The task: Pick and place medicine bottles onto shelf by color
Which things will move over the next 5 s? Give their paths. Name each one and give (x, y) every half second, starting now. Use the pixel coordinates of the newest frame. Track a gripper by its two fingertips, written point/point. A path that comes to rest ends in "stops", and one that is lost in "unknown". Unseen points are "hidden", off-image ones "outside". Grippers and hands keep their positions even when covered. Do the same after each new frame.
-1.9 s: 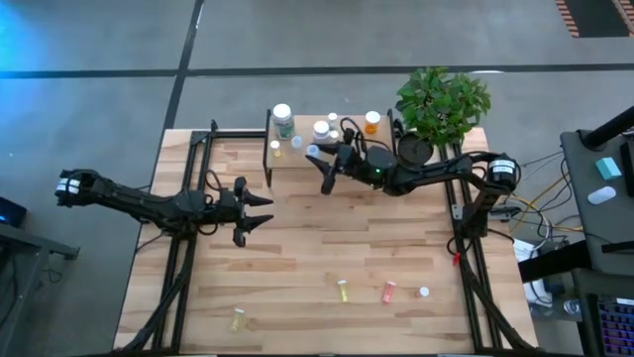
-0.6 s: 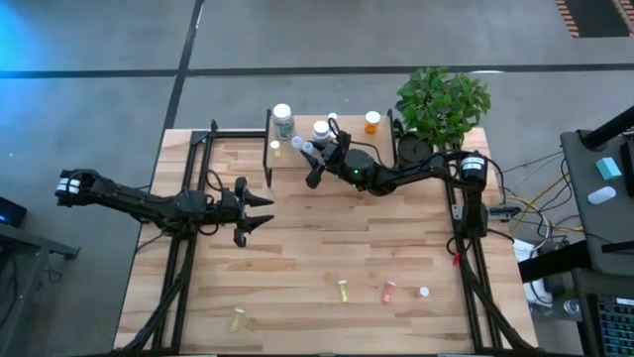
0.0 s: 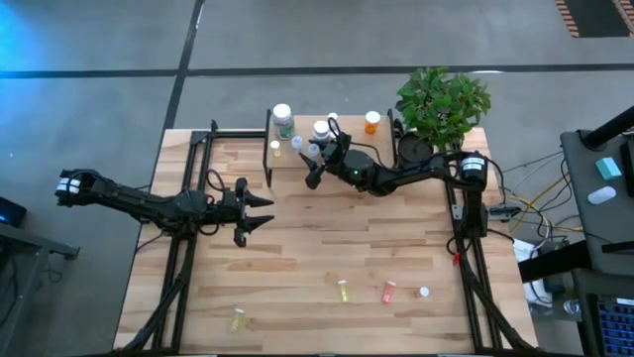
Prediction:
robot's right gripper: (300, 152)/(309, 141) (302, 153)/(311, 141) (317, 181)/(322, 166) (383, 240)/(391, 231) (410, 279)/(417, 267) (421, 300)/(428, 287) (423, 293)/(431, 281) (421, 295)/(427, 283) (425, 297)/(428, 283) (427, 302)/(427, 288) (426, 299)/(427, 291)

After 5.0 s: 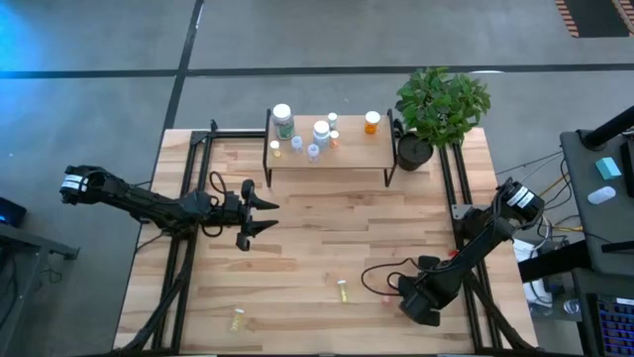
red bottle with white cap: hidden (390, 231) (387, 206) (367, 186) (360, 161) (367, 143) stops
robot's right gripper: (426, 299)/(427, 291) (394, 268)/(396, 262) (383, 195)/(389, 190) (350, 202)/(354, 196) (355, 152)/(360, 149) (362, 137)/(368, 133) (358, 140)/(366, 136) (357, 137)/(368, 131) (352, 139)/(367, 130) (349, 157)/(363, 144) (368, 241)/(377, 228)

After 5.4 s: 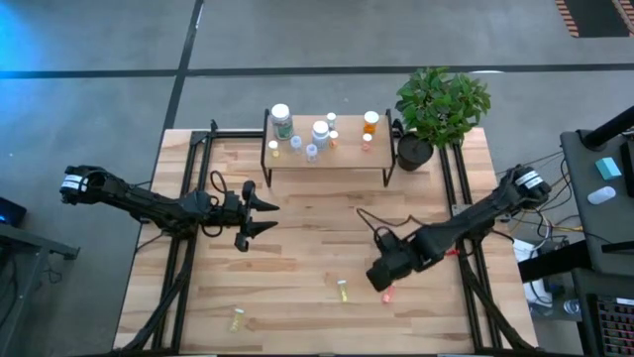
red bottle with white cap: (388, 292) (388, 292) (387, 292) (387, 292) (389, 293) (390, 293) (392, 295) (395, 299) (397, 302) (394, 304) (392, 304)
robot's right gripper: (381, 278)/(395, 269) (387, 285)/(401, 281) (385, 285)/(398, 285) (386, 286)/(397, 285) (388, 286)/(396, 284) (389, 286)/(395, 285) (389, 285)/(396, 284) (392, 292)/(404, 291) (396, 299)/(406, 299) (392, 300)/(401, 299) (391, 299)/(400, 298)

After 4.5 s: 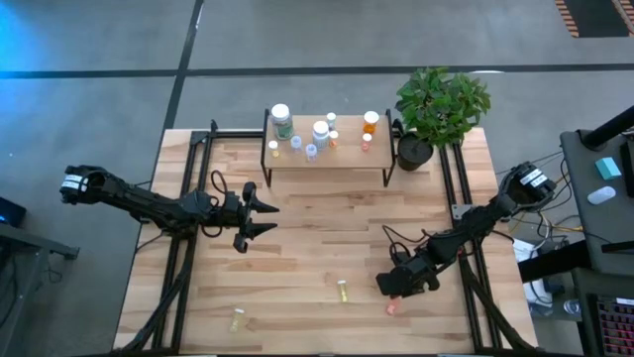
robot's right gripper: (392, 300)/(401, 299) (391, 299)/(400, 298) (391, 299)/(400, 298) (389, 298)/(397, 297) (392, 291)/(400, 289) (389, 295)/(398, 294) (380, 306)/(389, 305) (388, 303)/(398, 302) (383, 317)/(392, 316) (385, 313)/(394, 311) (388, 312)/(393, 311)

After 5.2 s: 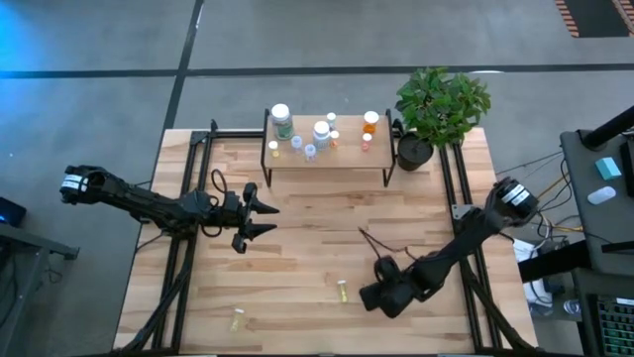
red bottle with white cap: hidden (362, 223) (369, 178) (372, 163) (374, 149) (374, 148) (373, 147) (372, 147) (372, 148) stops
robot's right gripper: (374, 296)/(378, 294) (354, 218)/(358, 214) (365, 175)/(369, 173) (364, 162)/(368, 159) (369, 147)/(373, 145) (370, 146)/(375, 143) (368, 146)/(372, 143) stops

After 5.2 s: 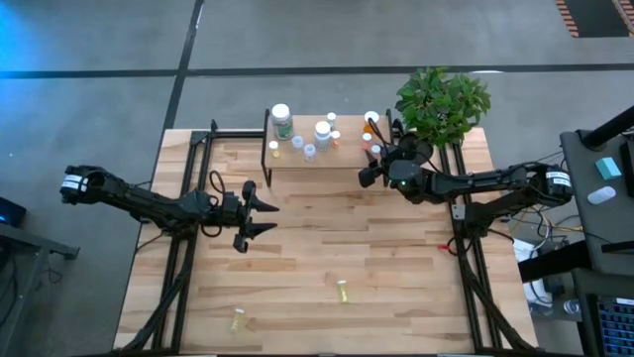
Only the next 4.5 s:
robot's right gripper: (366, 151)/(374, 147) (364, 153)/(375, 146) (369, 155)/(380, 148) (364, 160)/(374, 153) (373, 165)/(383, 157) (374, 187)/(380, 179) (370, 178)/(370, 178) (361, 181)/(361, 181) (376, 185)/(376, 185) (365, 182)/(365, 182)

